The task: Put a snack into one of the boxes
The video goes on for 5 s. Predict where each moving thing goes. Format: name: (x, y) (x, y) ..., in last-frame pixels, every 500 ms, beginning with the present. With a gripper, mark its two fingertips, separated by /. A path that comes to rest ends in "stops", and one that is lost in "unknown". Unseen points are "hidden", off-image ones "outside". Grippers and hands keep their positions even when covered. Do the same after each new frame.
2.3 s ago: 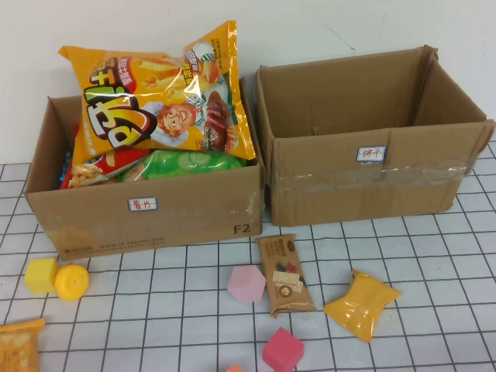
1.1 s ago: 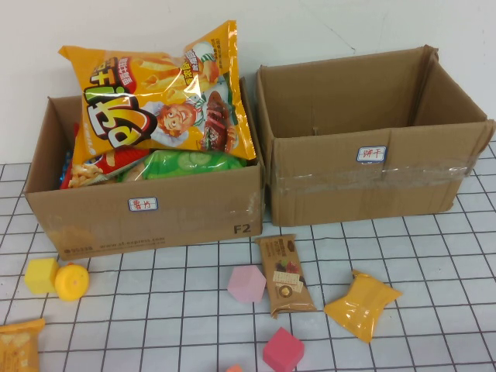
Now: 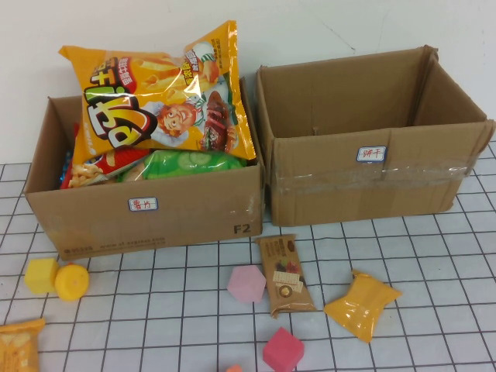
orange printed biscuit packet: (18, 353) (18, 353) (18, 353) (18, 353) (22, 354) (26, 356) (177, 295) (310, 175) (355, 81) (329, 126) hidden
robot's left gripper: outside (13, 315)/(13, 315) (7, 350)/(33, 343) outside/(46, 353) outside/(45, 351) (6, 363)/(40, 355) (103, 318)/(134, 310) (312, 146)/(347, 147) (342, 46)/(374, 50) (309, 56)/(333, 64) (239, 9)/(240, 10)
robot's right gripper: outside outside outside outside outside outside outside outside (494, 301)/outside (494, 297)/(494, 297) (448, 325)/(448, 324)

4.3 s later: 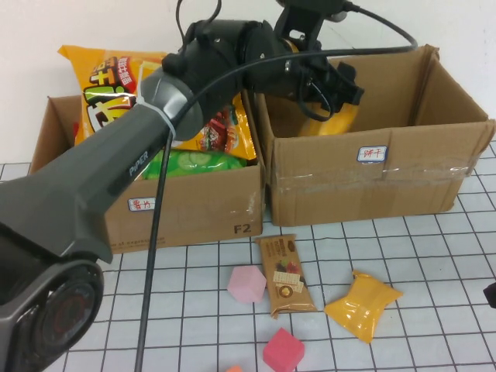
plain orange snack packet: (363, 305) (363, 305) (363, 305) (363, 305) (363, 304) (364, 307) (358, 264) (338, 151) (325, 87) hidden hidden
robot's left gripper: (314, 71)/(351, 81) (276, 28)/(277, 28) outside (80, 212)/(80, 213) (49, 322)/(50, 322) (35, 332)/(35, 332) (34, 330)/(34, 330) (37, 331)/(37, 331) (52, 338)/(52, 338) (62, 344)/(62, 344) (62, 345)/(63, 345)
robot's right gripper: (494, 298)/(494, 297) (473, 306)/(473, 306) (437, 340)/(438, 338) (392, 322)/(409, 280) (353, 314)/(369, 277) (357, 319)/(368, 287) (354, 297)/(361, 268) (338, 74)/(360, 39) (312, 91)/(353, 67) (300, 122)/(314, 97) (324, 271)/(324, 270)

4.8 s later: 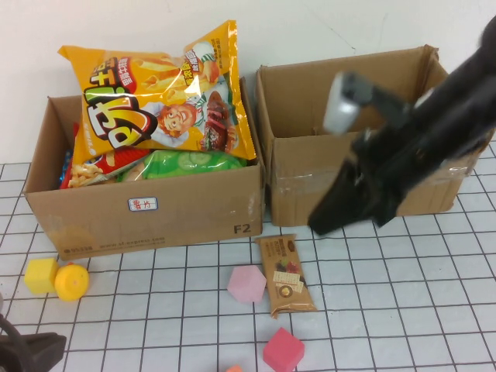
brown snack bar: (285, 275) (285, 275) (284, 275) (284, 275) (284, 273) (285, 271) (285, 271) (286, 271) (286, 255) (291, 244) (310, 164)
robot's left gripper: (62, 345)/(63, 345) (58, 357)/(58, 357) (62, 361)/(62, 361) (62, 363)/(62, 363) (62, 367)/(62, 367) (62, 369)/(62, 369) (62, 370)/(62, 370) (63, 370)/(63, 370) (63, 370)/(63, 370) (62, 369)/(63, 369) (63, 366)/(63, 366)
robot's right gripper: (313, 224)/(314, 221) (310, 281)/(311, 280) (264, 296)/(295, 273) (267, 300)/(298, 276) (307, 306)/(334, 276) (298, 294)/(325, 265) (283, 285)/(305, 254) (291, 295)/(309, 269) (293, 288)/(311, 263) (297, 279)/(316, 255) (312, 202)/(334, 172)

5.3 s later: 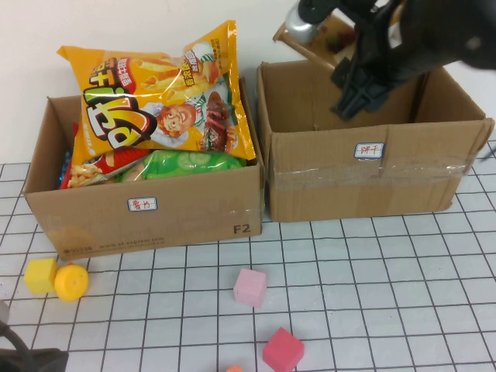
robot's left gripper: (64, 362)/(65, 362) (67, 365)/(67, 365) (54, 300)/(54, 300) outside (2, 229)/(2, 229) outside outside outside outside outside outside
robot's right gripper: (345, 85)/(374, 49) (344, 102)/(383, 75) (410, 108)/(412, 105) (487, 203)/(487, 203) outside outside stops

